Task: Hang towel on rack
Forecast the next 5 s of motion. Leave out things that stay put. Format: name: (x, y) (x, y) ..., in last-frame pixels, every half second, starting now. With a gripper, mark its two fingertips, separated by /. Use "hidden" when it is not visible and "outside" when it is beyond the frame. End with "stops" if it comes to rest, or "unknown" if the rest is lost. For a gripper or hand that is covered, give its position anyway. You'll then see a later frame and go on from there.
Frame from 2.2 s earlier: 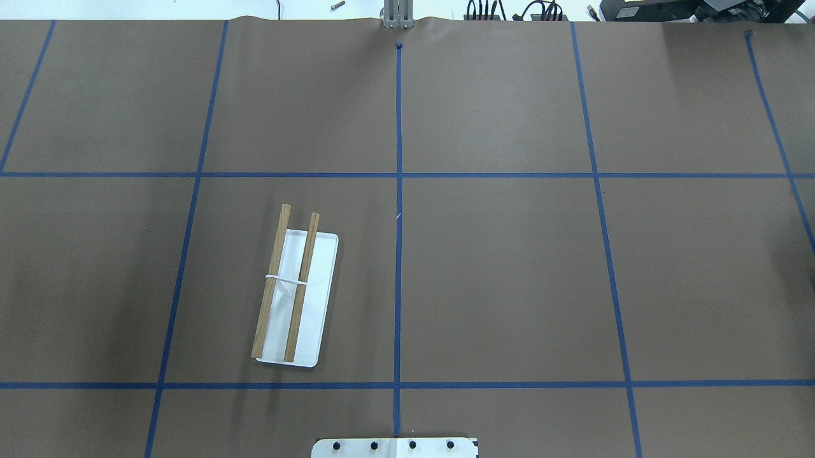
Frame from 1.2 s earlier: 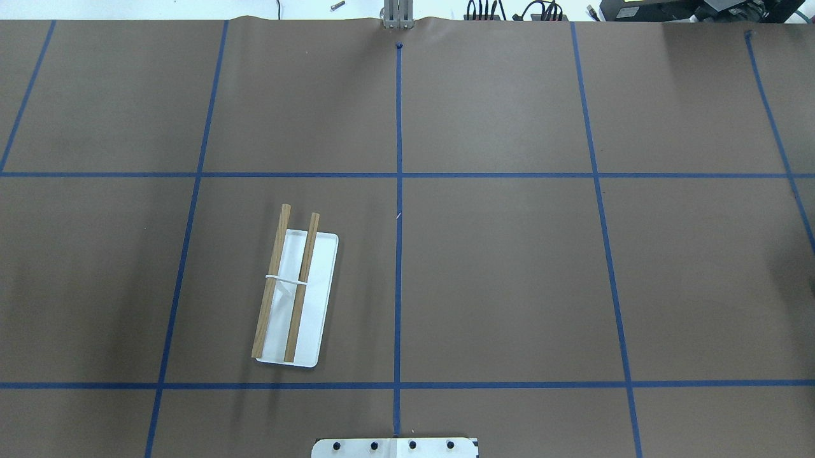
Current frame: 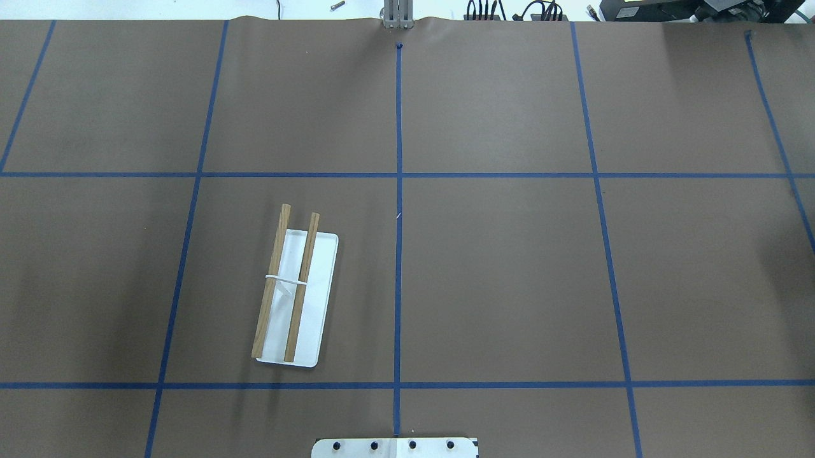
grey and blue towel: hidden hidden (772, 167) (672, 97) (556, 118) (487, 185) (465, 213) (466, 213) (469, 206) stops
robot's left gripper: outside outside outside (87, 53)/(134, 30) (198, 59)/(243, 22) (317, 93)/(356, 47) (378, 116)/(414, 72) (405, 147)/(441, 105) (422, 169)/(460, 126) (439, 179)/(469, 146) (458, 165)/(458, 165)
robot's right gripper: outside outside (810, 138)/(811, 137) (702, 57)/(703, 57) (570, 86)/(571, 86) (502, 150)/(503, 150) (475, 192)/(476, 191) (475, 189)/(476, 188) (478, 179)/(480, 178) stops

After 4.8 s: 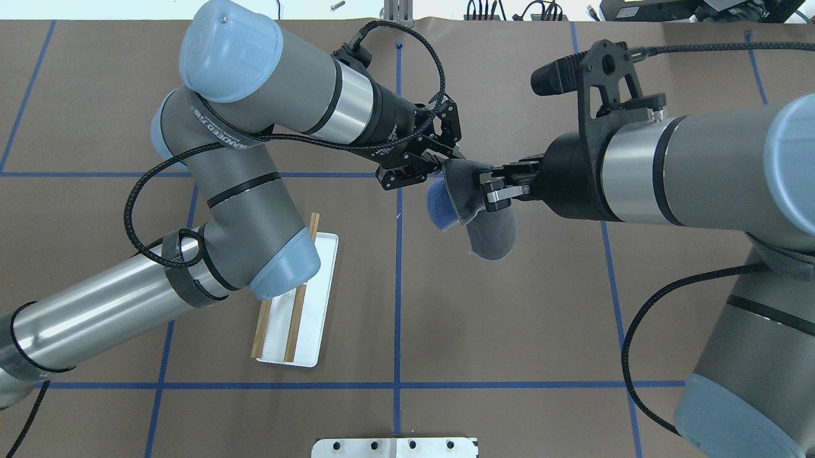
grey and blue towel: (474, 207) (473, 207) (442, 200) (400, 208) (357, 219) (312, 229) (286, 229) (284, 226) (283, 223) (281, 220) (294, 222)
robot's left gripper: (452, 172)/(466, 156) (457, 165)/(457, 164) (451, 162)/(451, 162) (409, 179)/(410, 179) (345, 193)/(346, 192) (295, 201)/(296, 201) (234, 191)/(235, 190) (233, 187)/(233, 186) (219, 196)/(219, 196) (213, 199)/(226, 190) (161, 178)/(202, 149)
robot's right gripper: (478, 178)/(479, 178) (479, 179)/(481, 178) (514, 187)/(555, 176) (631, 168)/(688, 146) (715, 169)/(770, 139) (741, 167)/(794, 141) (753, 162)/(803, 141) (755, 158)/(805, 139) (751, 156)/(799, 138) (753, 153)/(801, 136) (779, 153)/outside

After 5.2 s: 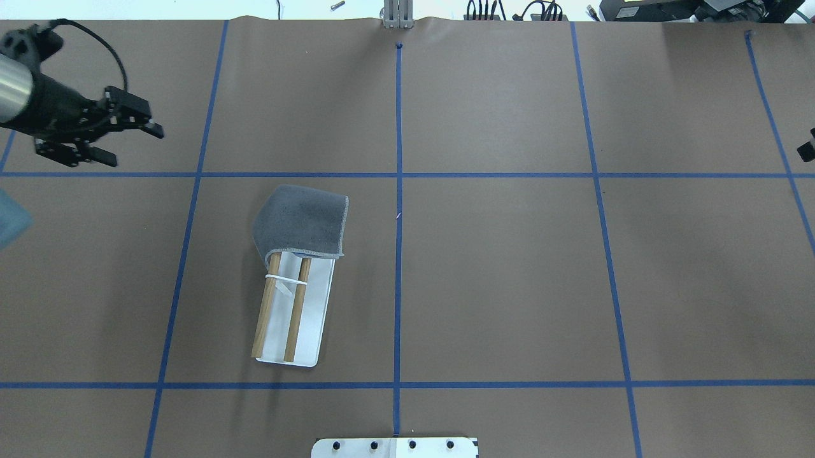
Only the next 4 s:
robot's left gripper: (119, 162)/(162, 136) outside outside outside outside outside outside stops
robot's right gripper: (802, 156)/outside outside outside outside outside outside outside outside outside

